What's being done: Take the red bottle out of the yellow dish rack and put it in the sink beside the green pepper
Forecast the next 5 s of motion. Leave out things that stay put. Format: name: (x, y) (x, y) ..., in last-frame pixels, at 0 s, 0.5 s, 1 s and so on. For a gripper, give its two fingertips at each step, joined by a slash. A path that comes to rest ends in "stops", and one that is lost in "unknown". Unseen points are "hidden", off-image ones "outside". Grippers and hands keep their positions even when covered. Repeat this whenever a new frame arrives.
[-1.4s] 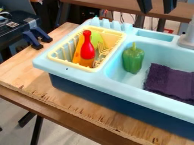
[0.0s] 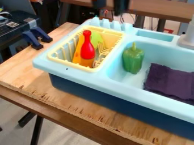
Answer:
red bottle with orange label: (88, 54) (88, 54) (88, 54) (87, 54) (85, 53) (84, 53) (88, 46) (100, 32) (119, 32) (121, 55) (118, 71)
black robot gripper: (99, 8)/(119, 15) (91, 11)/(110, 17) (84, 15)/(102, 19) (81, 23)/(97, 27) (79, 31)/(92, 34) (77, 40)/(87, 42) (80, 33)/(89, 35) (90, 18)/(100, 20) (111, 17)/(121, 19) (115, 40)/(125, 43) (113, 58)/(122, 63)

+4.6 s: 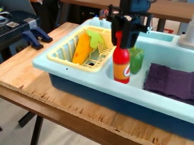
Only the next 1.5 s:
red bottle with orange label: (121, 59) (118, 71) (115, 72) (119, 74)
black robot gripper: (115, 45)/(125, 48) (112, 58)/(122, 64) (104, 59)/(121, 67) (108, 41)/(128, 48)

